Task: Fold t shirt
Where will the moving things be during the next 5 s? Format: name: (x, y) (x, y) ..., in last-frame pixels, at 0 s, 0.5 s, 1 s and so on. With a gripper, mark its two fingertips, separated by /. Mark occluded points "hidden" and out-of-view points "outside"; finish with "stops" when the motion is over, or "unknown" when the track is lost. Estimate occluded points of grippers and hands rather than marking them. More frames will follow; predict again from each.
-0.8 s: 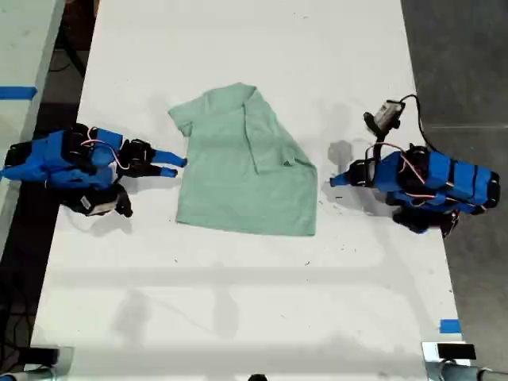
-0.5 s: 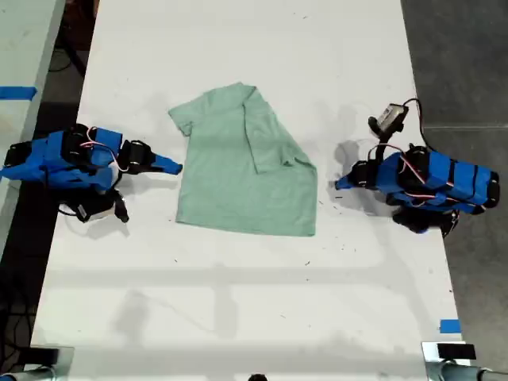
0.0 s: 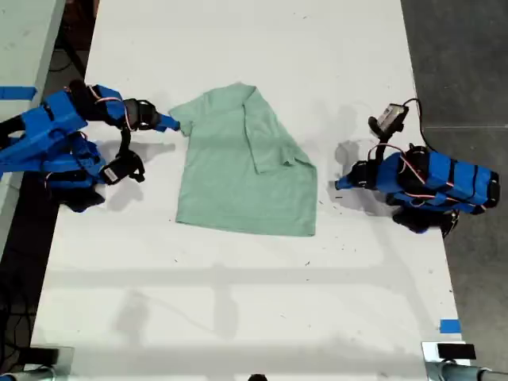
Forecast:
robot's left gripper: (174, 133)/(178, 132) (170, 103)/(187, 103) (176, 108)/(177, 108) (220, 114)/(220, 114) (238, 133)/(245, 133) (183, 141)/(183, 141) (182, 160)/(182, 160) stops

